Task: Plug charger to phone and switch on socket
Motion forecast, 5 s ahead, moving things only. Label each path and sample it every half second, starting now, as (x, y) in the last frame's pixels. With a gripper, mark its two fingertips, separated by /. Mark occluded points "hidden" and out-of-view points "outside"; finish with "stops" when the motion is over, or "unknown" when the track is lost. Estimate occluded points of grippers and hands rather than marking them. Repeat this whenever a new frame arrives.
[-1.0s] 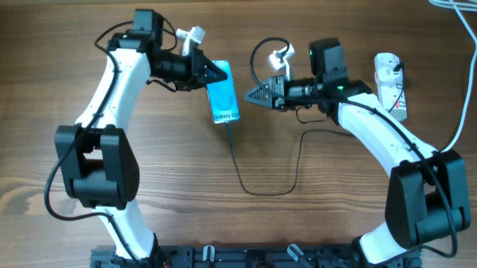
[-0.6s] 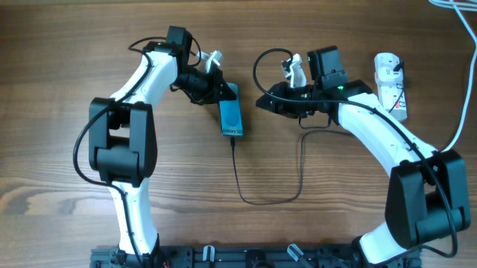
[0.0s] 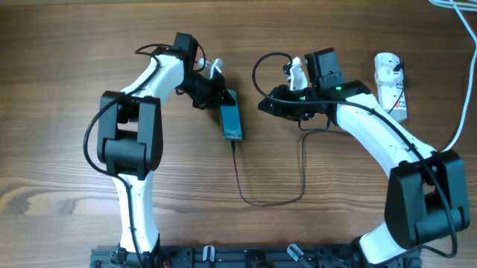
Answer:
blue Galaxy smartphone: (231, 115) (241, 119) (251, 123) stops
robot's left gripper: (233, 104)/(234, 104) (240, 110)/(242, 109) (238, 110)/(244, 107) (173, 58)/(201, 50) (154, 50)/(192, 41) stops
robot's right gripper: (261, 107)/(270, 109) (264, 110)/(273, 113) (264, 111)/(275, 114) (291, 91)/(297, 92) (406, 90)/(407, 90) (450, 91)/(450, 91) (430, 88)/(430, 88) (406, 85)/(406, 85) (402, 84)/(402, 84) stops

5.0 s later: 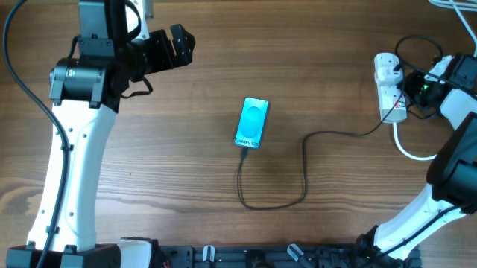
robot's left gripper: (154, 51)/(192, 42) (154, 51)/(192, 42) (154, 51)/(192, 42) (154, 51)/(192, 42) (154, 51)/(192, 42) (154, 51)/(192, 42) (154, 51)/(192, 42) (154, 51)/(192, 42) (154, 51)/(192, 42) (138, 78)/(181, 83) (144, 135)/(184, 145)
robot's right gripper: (399, 86)/(399, 86) (420, 98)/(421, 99) (397, 89)/(399, 90) (365, 125)/(404, 132) (355, 129)/(401, 124) (338, 137)/(381, 128) (343, 135)/(388, 126) (334, 140)/(374, 133) stops

